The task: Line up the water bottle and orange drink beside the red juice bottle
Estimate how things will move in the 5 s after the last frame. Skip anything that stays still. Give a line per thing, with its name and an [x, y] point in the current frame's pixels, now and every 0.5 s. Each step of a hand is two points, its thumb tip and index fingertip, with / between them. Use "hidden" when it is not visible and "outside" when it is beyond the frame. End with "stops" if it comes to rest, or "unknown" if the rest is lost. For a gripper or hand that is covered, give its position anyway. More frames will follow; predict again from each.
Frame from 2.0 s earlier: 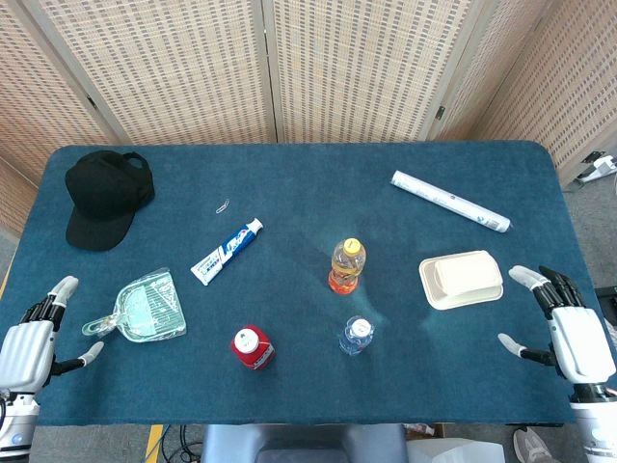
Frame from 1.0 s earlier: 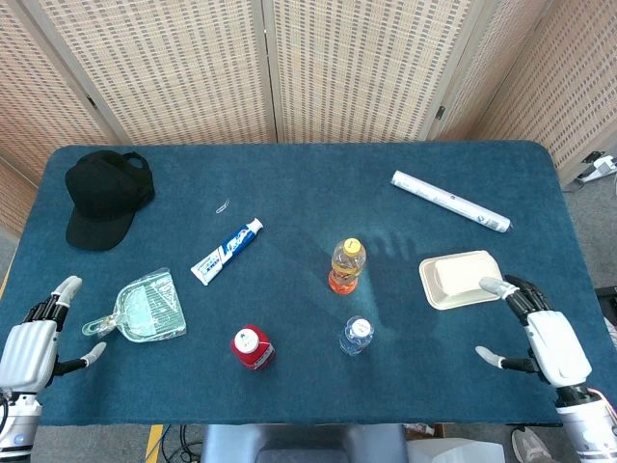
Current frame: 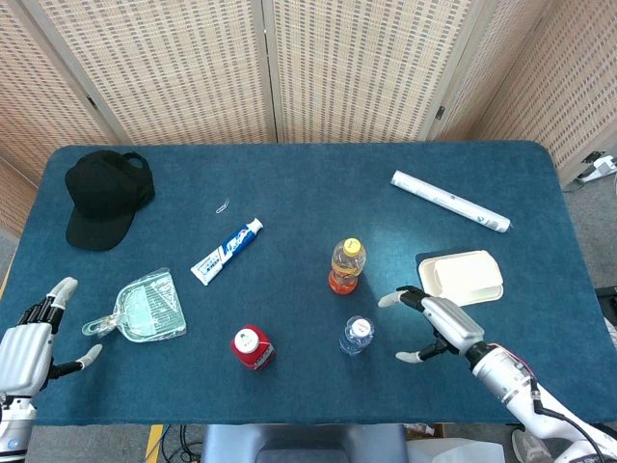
clear water bottle: [357, 336] [357, 336] [355, 335] [341, 331] [313, 341] [306, 353] [308, 355] [313, 350] stops
right robot hand: [396, 355]/[379, 304] [382, 354]/[364, 310] [367, 349]/[351, 314] [350, 343]/[336, 315] [323, 352]/[308, 323] [317, 364]/[300, 335] [318, 370]/[299, 328] [342, 363]/[321, 292] [376, 340]/[364, 266] [386, 305]/[386, 235] [363, 291]/[364, 232]

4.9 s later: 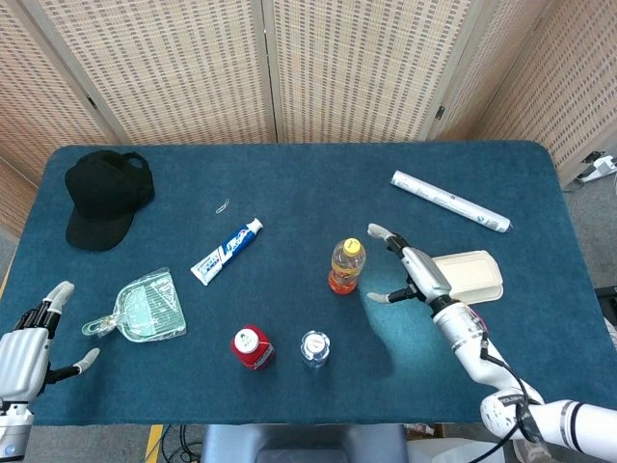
orange drink bottle with yellow cap: [346, 266] [345, 265] [353, 270] [370, 309] [379, 337] [380, 343] [374, 341] stops
left robot hand: [98, 349]/[73, 285] [95, 349]/[70, 286] [96, 348]/[72, 285] [105, 345]/[83, 281] [108, 344]/[86, 280] [106, 345]/[84, 282] [105, 346]/[83, 282] [105, 347]/[83, 282] [104, 346]/[83, 281] [104, 344]/[82, 280] [108, 341]/[87, 278]
right robot hand: [367, 294]/[368, 231] [348, 278]/[349, 237] [357, 283]/[352, 244] [378, 324]/[362, 284] [388, 352]/[370, 313] [389, 360]/[371, 321] [383, 357]/[366, 319] [382, 362]/[364, 322] [393, 367]/[379, 300] [435, 344]/[432, 280] [491, 339]/[498, 278]

